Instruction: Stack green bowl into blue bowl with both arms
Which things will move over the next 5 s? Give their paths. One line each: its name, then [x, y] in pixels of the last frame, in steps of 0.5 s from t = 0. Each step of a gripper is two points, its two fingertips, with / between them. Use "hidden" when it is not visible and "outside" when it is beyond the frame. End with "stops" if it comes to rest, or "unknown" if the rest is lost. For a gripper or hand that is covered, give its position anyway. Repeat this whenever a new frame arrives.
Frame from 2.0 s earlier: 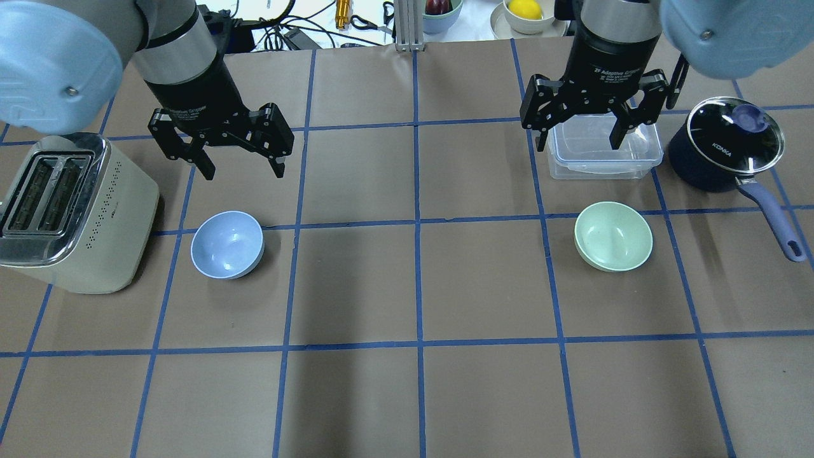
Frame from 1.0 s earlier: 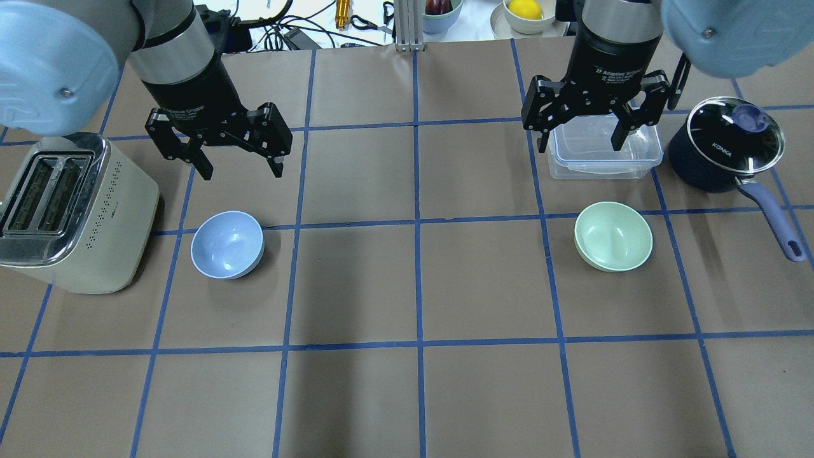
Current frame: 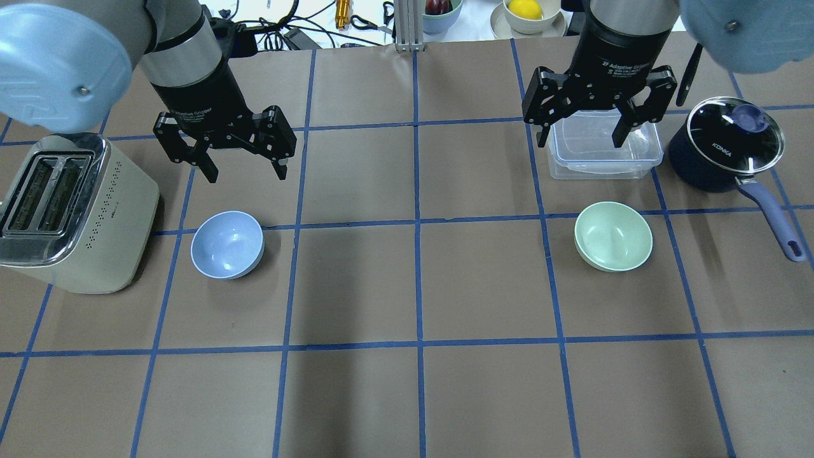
blue bowl: [228, 246] [228, 246] [228, 246] [228, 246] [228, 246] [228, 246] [228, 246] [229, 243] [244, 231] [324, 203] [388, 203]
robot's left gripper: [218, 178]/[281, 175] [219, 173]/[281, 169] [192, 169]/[252, 163] [178, 198]/[230, 188] [174, 219]/[223, 208] [178, 239]/[224, 228] [174, 260]/[218, 253] [190, 259]/[202, 257] [208, 233]/[210, 233] [285, 206]/[287, 205] [355, 215]/[357, 215]

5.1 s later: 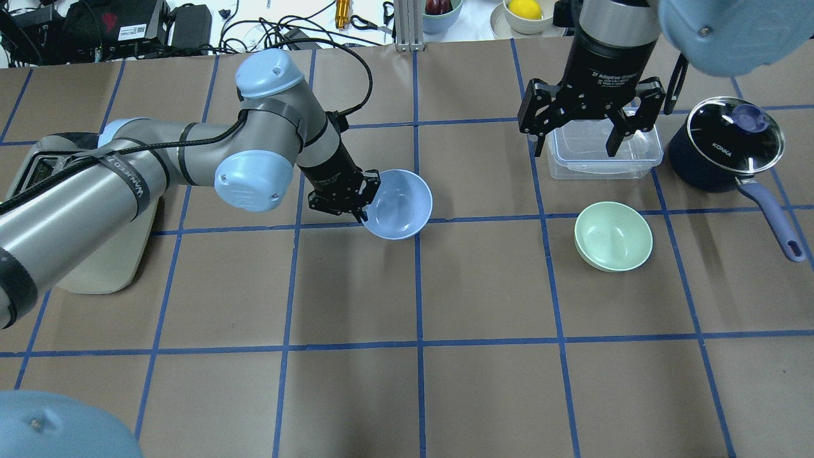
blue bowl: [396, 205] [413, 218] [417, 224] stops
green bowl: [613, 237] [613, 237] [613, 237] [613, 237] [613, 237] [613, 237] [613, 237] [611, 230] [604, 203] [597, 177] [563, 167]
robot's left gripper: [360, 217]/[363, 217] [379, 230]/[381, 230] [383, 233]/[385, 233] [341, 203]/[374, 197] [259, 161]/[311, 157] [221, 156]/[275, 153] [220, 161]/[275, 158] [222, 162]/[276, 159] [224, 165]/[278, 163] [220, 162]/[275, 160] [200, 156]/[256, 153]
robot's right gripper: [539, 152]/[606, 152] [538, 152]/[606, 152] [538, 152]/[606, 152] [537, 155]/[602, 154] [544, 180]/[603, 175] [555, 215]/[608, 211] [561, 228]/[611, 229] [566, 229]/[601, 231] [583, 228]/[586, 228] [580, 187]/[582, 187] [516, 154]/[518, 155]

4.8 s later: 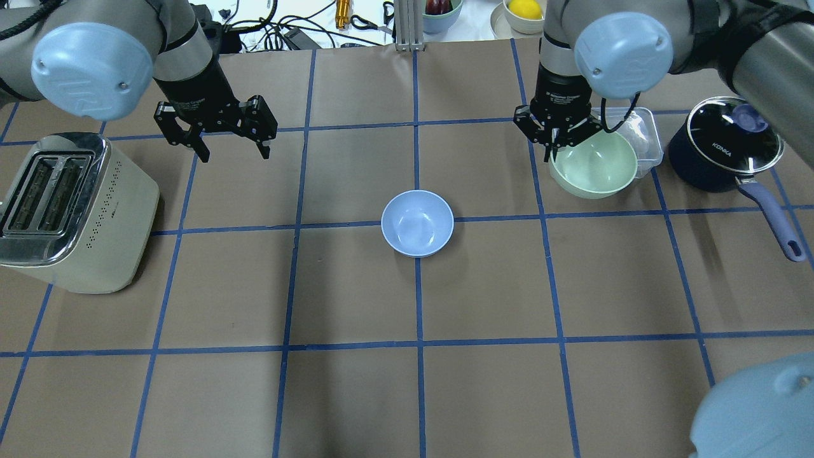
green bowl: [593, 162] [524, 174] [466, 187] [437, 202] [426, 209] [419, 216] stops
robot's left gripper: [209, 158]/[265, 155] [192, 154]/[249, 153] [198, 157]/[255, 155] [207, 160]/[262, 158] [206, 160]/[263, 158] [207, 160]/[263, 158] [207, 160]/[263, 158] [206, 160]/[263, 155] [239, 167]/[299, 161] [224, 181]/[289, 185] [219, 186]/[283, 193]
robot's right gripper: [548, 158]/[551, 159] [480, 159]/[482, 160] [426, 181]/[428, 182] [402, 199]/[404, 199] [391, 208]/[393, 209] [387, 208]/[391, 209] [370, 208]/[406, 212] [410, 176]/[464, 176] [498, 136]/[559, 132] [537, 140]/[601, 134] [542, 156]/[610, 155]

